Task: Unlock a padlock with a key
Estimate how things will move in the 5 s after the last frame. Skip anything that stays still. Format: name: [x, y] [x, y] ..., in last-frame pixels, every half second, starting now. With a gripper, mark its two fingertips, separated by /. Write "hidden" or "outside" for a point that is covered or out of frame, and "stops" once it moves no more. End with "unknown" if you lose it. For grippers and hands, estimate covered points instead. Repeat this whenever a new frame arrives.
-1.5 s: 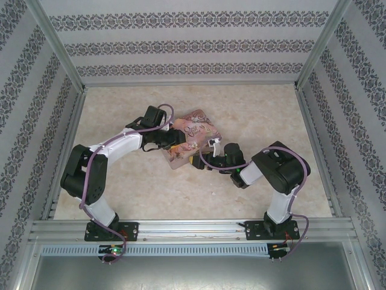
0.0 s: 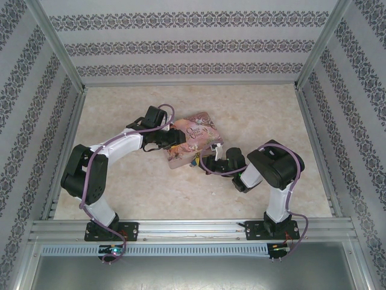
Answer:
pink illustrated box: [193, 140] [190, 139] [186, 139] [183, 138] stops
small blue padlock: [195, 161] [197, 159] [199, 157] [204, 152] [213, 146] [220, 162] [223, 187] [223, 194] stops
small silver key: [192, 166] [193, 163] [195, 161] [200, 156] [210, 150] [217, 168] [221, 194] [223, 201] stops
robot's left gripper: [181, 143]/[186, 141] [182, 144]/[187, 142] [182, 145]/[188, 143] [182, 146]/[189, 143] [177, 143]/[186, 140] [146, 143]/[159, 138] [132, 150]/[146, 143] [131, 153]/[144, 145] [119, 145]/[135, 137] [97, 146]/[120, 140] [92, 151]/[116, 146]
robot's right gripper: [196, 159]/[196, 159] [199, 159]/[199, 159] [202, 156]/[202, 156] [205, 147]/[205, 147] [218, 140]/[218, 140] [222, 160]/[222, 160] [223, 187]/[223, 187] [223, 190]/[225, 191] [228, 167]/[234, 169] [244, 143]/[265, 141] [247, 137]/[267, 136]

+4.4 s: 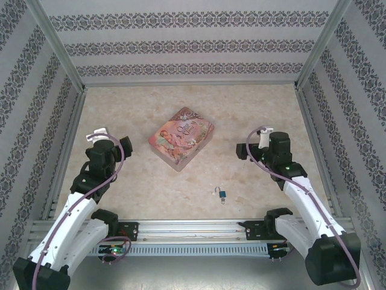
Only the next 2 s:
robot's left gripper: [99, 145]/[122, 138] [92, 151]/[116, 146] [101, 145]/[123, 142] [110, 139]/[131, 139] [115, 139]/[135, 140]
robot's right gripper: [239, 146]/[259, 144] [247, 140]/[267, 139] [246, 134]/[266, 133] [248, 130]/[268, 129] [248, 130]/[268, 129]

